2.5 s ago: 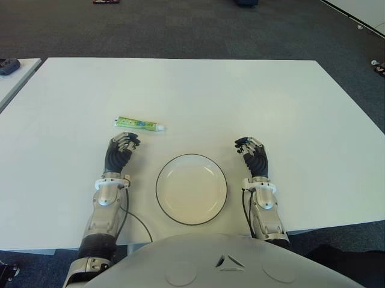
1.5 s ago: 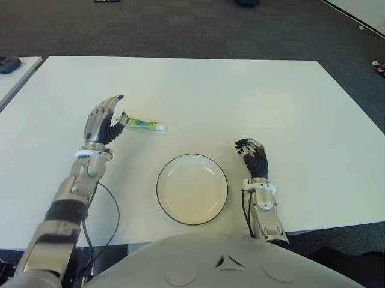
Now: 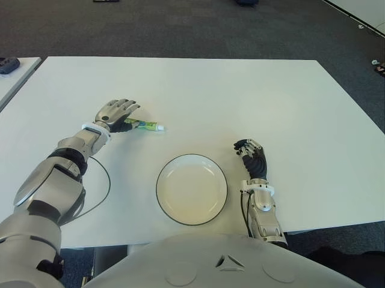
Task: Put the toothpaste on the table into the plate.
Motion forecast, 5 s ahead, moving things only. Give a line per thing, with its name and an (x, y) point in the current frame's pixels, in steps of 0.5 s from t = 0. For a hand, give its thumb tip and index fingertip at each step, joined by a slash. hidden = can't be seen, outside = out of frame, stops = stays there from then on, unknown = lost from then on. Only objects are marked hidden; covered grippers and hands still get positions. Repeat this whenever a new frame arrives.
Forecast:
green toothpaste tube: (139, 124) (139, 125) (140, 126) (140, 126) (140, 126) (139, 127) (137, 126) (134, 125) (132, 125) stops
left robot hand: (138, 123)/(140, 106) (141, 130)/(144, 114) (142, 136)/(147, 120) (142, 136)/(148, 121) (142, 136)/(148, 122) (140, 134)/(145, 123) (136, 132)/(141, 123) (132, 129)/(136, 122) (130, 128)/(134, 122) (129, 127)/(133, 121) (131, 125)/(133, 117)

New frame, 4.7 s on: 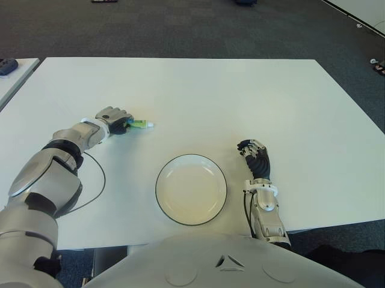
green toothpaste tube: (130, 125) (131, 121) (139, 116) (155, 119) (173, 134) (192, 159) (190, 172) (187, 183) (185, 183) (186, 182) (192, 183)
left robot hand: (129, 127)/(133, 121) (132, 123)/(134, 115) (142, 119)/(143, 108) (157, 122)/(161, 110) (173, 138)/(179, 125) (188, 164)/(197, 152) (186, 177)/(194, 167) (182, 188)/(190, 180) (180, 186)/(195, 177) (177, 186)/(203, 172) (176, 194)/(204, 172)

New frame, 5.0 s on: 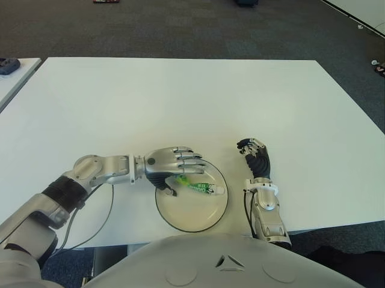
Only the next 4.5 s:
left robot hand: (176, 195)/(205, 172) (174, 191)/(203, 164) (183, 142)/(189, 104) (158, 112)/(143, 80) (152, 118)/(135, 94) (150, 123)/(132, 103) (145, 123)/(136, 110) (140, 129)/(141, 121) (140, 135)/(146, 128) (142, 137)/(149, 131)

